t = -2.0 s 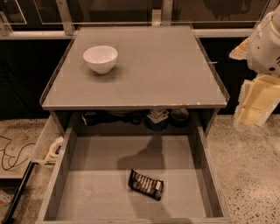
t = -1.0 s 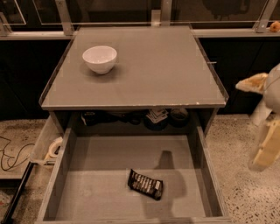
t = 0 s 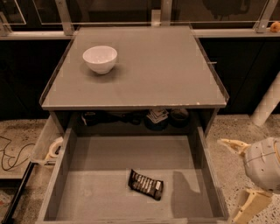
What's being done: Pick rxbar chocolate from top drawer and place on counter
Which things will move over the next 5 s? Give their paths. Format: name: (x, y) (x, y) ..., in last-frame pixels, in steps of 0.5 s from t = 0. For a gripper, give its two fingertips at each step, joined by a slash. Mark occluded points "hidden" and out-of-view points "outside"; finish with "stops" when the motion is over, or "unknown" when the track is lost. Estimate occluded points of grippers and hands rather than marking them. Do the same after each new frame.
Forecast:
robot gripper with yellow fingers: (219, 141)/(232, 222) (213, 142)/(224, 221) (198, 143)/(201, 213) (187, 140)/(184, 205) (184, 139)/(178, 202) (176, 140)/(169, 202) (168, 141)/(160, 203) (160, 146)/(155, 206) (156, 151)/(151, 210) (153, 155)/(147, 213) (153, 156)/(145, 213)

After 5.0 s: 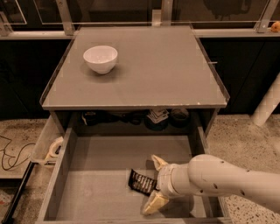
black rxbar chocolate bar: (146, 185) (146, 185) (146, 185) (146, 185) (146, 185) (144, 187) (143, 187) (146, 178) (153, 172) (154, 174) (156, 175)
robot gripper with yellow fingers: (153, 156)/(145, 213) (154, 157)/(145, 213) (152, 160)/(145, 213) (150, 163)/(145, 212) (150, 164)/(145, 211) (147, 175)/(144, 202) (146, 179)/(143, 199) (149, 175)/(147, 186) (152, 169)/(152, 174) (153, 166)/(153, 171) (154, 164)/(154, 168)

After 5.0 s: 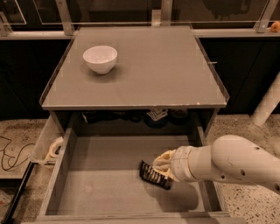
robot gripper with yellow fingers: (154, 164)/(154, 168) (154, 164)/(154, 168) (154, 165)/(153, 169) (158, 147)/(153, 190) (160, 143)/(151, 200) (159, 145)/(148, 202) (159, 146)/(146, 202) (162, 141)/(149, 195) (164, 139)/(153, 193) (167, 139)/(158, 193) (169, 138)/(162, 193)

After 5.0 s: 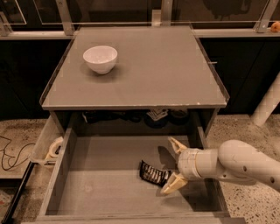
black rxbar chocolate bar: (156, 175) (156, 175) (156, 175) (156, 175) (156, 175) (155, 176) (154, 177) (153, 180) (154, 179) (156, 177) (159, 172)
robot gripper with yellow fingers: (169, 138)/(162, 193) (168, 142)/(161, 197) (168, 148)/(159, 203) (164, 155)/(156, 203) (161, 161)/(153, 203) (158, 165)/(151, 200) (156, 169)/(150, 194) (155, 173)/(151, 191) (157, 172)/(153, 190) (159, 170)/(156, 188) (162, 165)/(159, 184)

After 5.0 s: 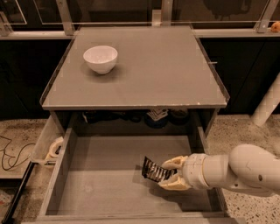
black rxbar chocolate bar: (159, 172) (166, 157) (181, 130) (187, 116) (182, 103) (169, 87) (157, 80) (154, 78) stops
robot gripper with yellow fingers: (162, 165)/(159, 184) (169, 150)/(166, 169) (185, 123)/(182, 142) (191, 108)/(189, 128) (186, 95)/(184, 115) (173, 78)/(172, 97) (159, 71)/(159, 88) (156, 70)/(156, 85) (153, 68)/(153, 83) (153, 68)/(152, 83) (153, 65)/(152, 82)

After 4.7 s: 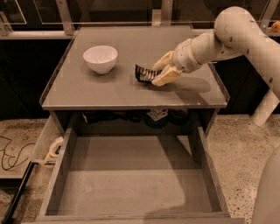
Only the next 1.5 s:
robot gripper with yellow fingers: (153, 68)/(152, 83) (154, 64)/(153, 82) (157, 55)/(156, 88) (160, 48)/(158, 94)

